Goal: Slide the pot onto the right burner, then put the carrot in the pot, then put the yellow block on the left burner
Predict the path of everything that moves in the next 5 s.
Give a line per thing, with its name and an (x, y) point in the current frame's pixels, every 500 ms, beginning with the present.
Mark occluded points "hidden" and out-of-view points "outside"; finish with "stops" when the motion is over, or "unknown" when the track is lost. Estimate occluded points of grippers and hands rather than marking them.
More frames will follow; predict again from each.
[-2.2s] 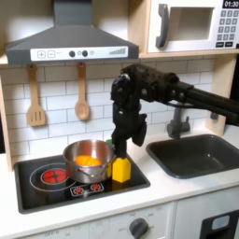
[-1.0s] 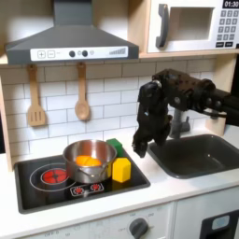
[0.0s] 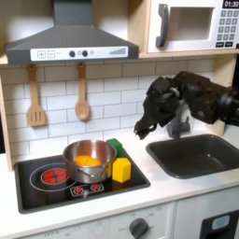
gripper: (152, 129) (166, 134) (167, 134) (159, 138) (150, 146) (144, 152) (139, 155) (130, 157) (124, 159) (123, 161) (122, 163)

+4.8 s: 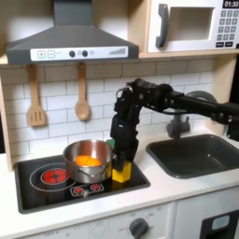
yellow block: (121, 170) (121, 171) (121, 172) (121, 173) (124, 170) (129, 161) (128, 152) (120, 152) (105, 159) (96, 161) (82, 167)
gripper: (123, 163) (121, 163) (120, 176) (120, 178) (122, 173) (128, 165) (129, 148) (117, 157) (104, 162) (96, 164) (86, 165)

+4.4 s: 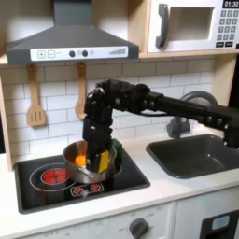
yellow block: (99, 160) (85, 165) (70, 171) (56, 176) (49, 179) (45, 181) (42, 184) (42, 189) (43, 193) (44, 193) (45, 193)
steel pot: (90, 161) (92, 162) (95, 163) (97, 164) (98, 165) stops
orange toy carrot: (88, 162) (88, 163) (89, 163) (89, 163) (91, 164) (93, 165) (95, 165) (95, 165) (96, 165) (97, 165) (99, 165)
gripper: (97, 163) (89, 164) (65, 168) (53, 178) (51, 180) (45, 182) (40, 187) (42, 197) (42, 198) (42, 198) (40, 193)

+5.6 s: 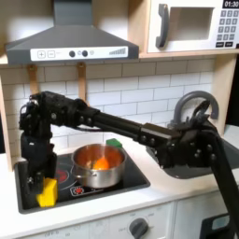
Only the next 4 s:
gripper: (42, 181) (45, 170) (41, 154) (58, 156) (75, 149) (90, 150) (104, 149) (118, 148) (139, 147)

